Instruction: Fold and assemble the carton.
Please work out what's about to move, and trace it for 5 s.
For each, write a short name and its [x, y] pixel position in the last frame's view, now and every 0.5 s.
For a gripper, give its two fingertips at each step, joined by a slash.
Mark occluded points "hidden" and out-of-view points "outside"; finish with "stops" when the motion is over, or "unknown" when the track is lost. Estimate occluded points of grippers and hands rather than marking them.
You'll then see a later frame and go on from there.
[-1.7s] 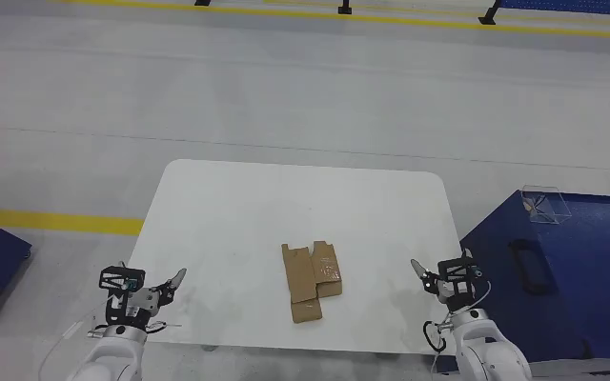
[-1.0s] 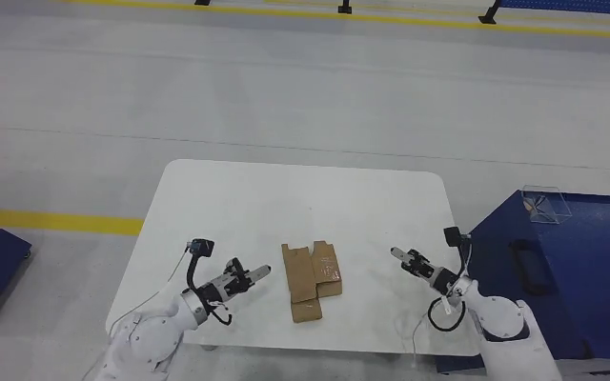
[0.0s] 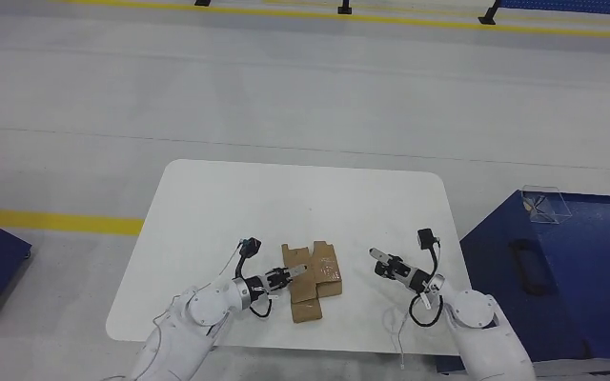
brown cardboard carton: [311, 279] [317, 278] [322, 278] [325, 277] [321, 278] [321, 274] [322, 263] [324, 269] [327, 276] [317, 272] [302, 264]
robot's left gripper: [282, 275]/[306, 266] [296, 284]/[312, 277] [299, 286]/[313, 272] [291, 284]/[312, 267] [292, 290]/[312, 269] [305, 292]/[324, 272] [316, 272]/[316, 272] [312, 268]/[312, 268] [317, 289]/[317, 289] [267, 271]/[261, 252] [258, 278]/[252, 252]
robot's right gripper: [370, 250]/[377, 263] [360, 255]/[368, 269] [369, 244]/[377, 259] [350, 242]/[366, 258] [331, 253]/[345, 270] [332, 251]/[343, 272] [335, 249]/[344, 271] [368, 236]/[364, 256] [344, 267]/[337, 278] [354, 259]/[354, 259] [331, 269]/[330, 269]

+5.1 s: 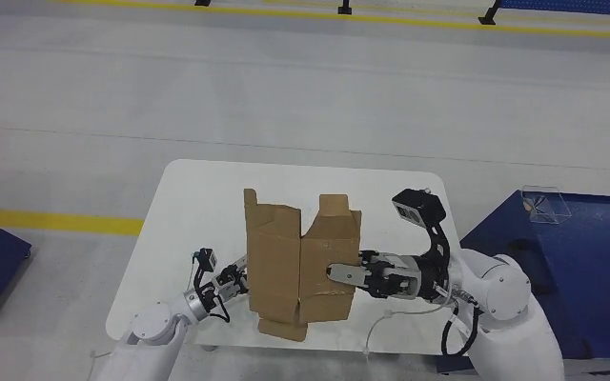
brown cardboard carton: [298, 263] [301, 258] [393, 207] [377, 191] [321, 255] [321, 251] [376, 195] [319, 234] [353, 223] [355, 226] [344, 233]
robot's right gripper: [325, 271]/[325, 271] [328, 263]/[328, 263] [385, 218]/[385, 219] [370, 212]/[370, 213] [355, 265]/[354, 265] [350, 270]/[349, 269] [389, 216]/[389, 215] [336, 256]/[337, 256] [344, 246]/[345, 245] [396, 281]/[396, 279] [365, 259]/[364, 258]

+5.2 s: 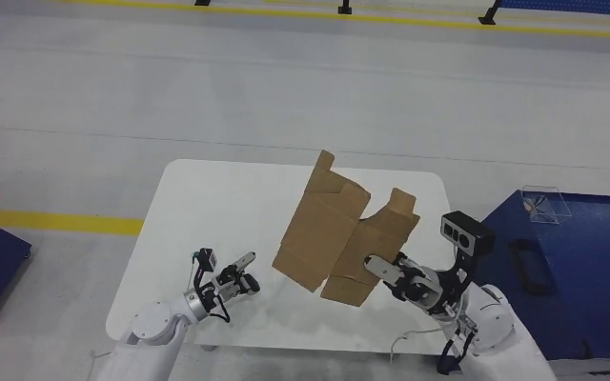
brown cardboard carton: [341, 234] [347, 236] [352, 237] [330, 244] [309, 279] [295, 288] [286, 280] [279, 246] [289, 250] [290, 265] [297, 303]
robot's left gripper: [258, 278]/[252, 252] [258, 278]/[252, 252] [258, 278]/[252, 252] [258, 278]/[252, 252] [271, 289]/[251, 249] [284, 303]/[274, 285] [272, 277]/[272, 276] [275, 256]/[275, 257] [288, 260]/[288, 261] [265, 251]/[262, 259] [232, 232]/[191, 221]
robot's right gripper: [364, 259]/[363, 258] [431, 221]/[430, 222] [376, 211]/[376, 211] [357, 246]/[356, 246] [333, 280]/[333, 280] [314, 291]/[314, 292] [335, 270]/[311, 291] [334, 291]/[314, 285] [317, 282]/[308, 283] [311, 281]/[311, 281] [302, 322]/[303, 322]

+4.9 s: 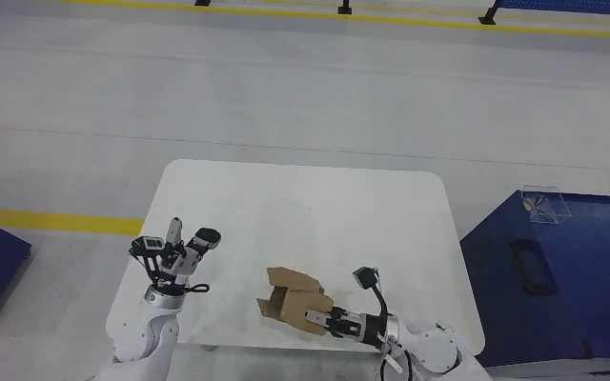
brown cardboard carton: [297, 300] [294, 316] [290, 332] [295, 310] [296, 311] [293, 318] [284, 305] [284, 283] [285, 273] [287, 274] [290, 275]
robot's left gripper: [213, 227]/[174, 220] [283, 276]/[261, 248] [287, 300]/[270, 264] [243, 268]/[252, 259] [244, 298]/[276, 299] [265, 309]/[283, 312] [278, 295]/[278, 295] [288, 298]/[288, 298] [296, 298]/[296, 297] [297, 292]/[297, 291] [302, 297]/[302, 297]
robot's right gripper: [304, 314]/[304, 314] [299, 342]/[299, 342] [302, 336]/[302, 335] [311, 321]/[311, 321] [310, 325]/[310, 324] [306, 332]/[306, 332] [329, 300]/[327, 292] [360, 271]/[355, 262] [345, 277]/[354, 272] [328, 292]/[343, 284] [329, 286]/[346, 283]

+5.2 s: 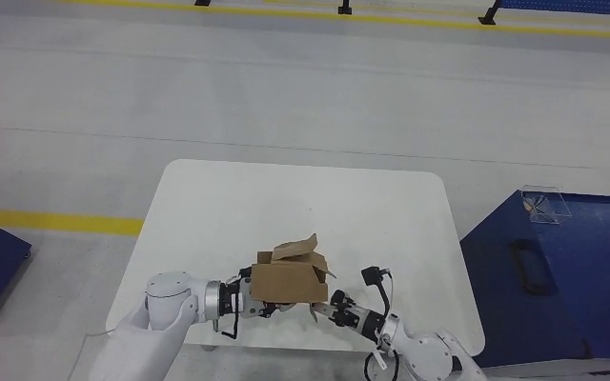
brown cardboard carton: [292, 275] [290, 274] [289, 273] [291, 281] [293, 290] [294, 290] [291, 282] [286, 272] [283, 267] stops
robot's left gripper: [300, 292]/[300, 292] [298, 290]/[298, 289] [298, 289]/[298, 288] [302, 300]/[302, 299] [302, 307]/[302, 306] [303, 306]/[303, 305] [304, 307]/[304, 306] [292, 278]/[292, 277] [299, 285]/[299, 285] [295, 281]/[295, 281] [294, 277]/[294, 277]
robot's right gripper: [312, 305]/[331, 299] [325, 287]/[335, 283] [311, 288]/[325, 284] [322, 275]/[339, 277] [332, 264]/[343, 266] [323, 281]/[334, 279] [314, 284]/[326, 283] [337, 276]/[347, 275] [311, 276]/[331, 276] [320, 276]/[337, 276] [324, 264]/[343, 265]

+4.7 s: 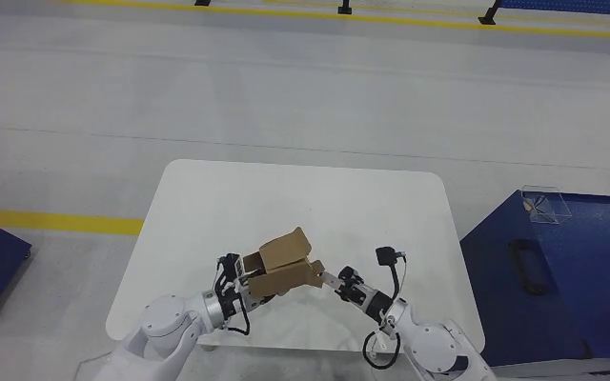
brown cardboard carton: [281, 265] [284, 269] [287, 273] [285, 270] [283, 267] [283, 267] [283, 266] [283, 266] [285, 270] [287, 275] [286, 276]
robot's left gripper: [290, 272]/[290, 272] [297, 283]/[297, 283] [295, 282]/[295, 281] [289, 273]/[289, 272] [291, 272]/[291, 272] [296, 274]/[296, 273] [293, 274]/[293, 273] [290, 274]/[290, 274] [296, 278]/[296, 278] [298, 284]/[298, 284] [296, 285]/[296, 284]
robot's right gripper: [320, 275]/[339, 275] [316, 268]/[336, 270] [315, 265]/[334, 267] [314, 275]/[335, 280] [304, 267]/[326, 272] [313, 243]/[348, 246] [295, 258]/[332, 255] [321, 262]/[350, 271] [314, 270]/[333, 280] [312, 266]/[332, 274] [305, 269]/[327, 277]

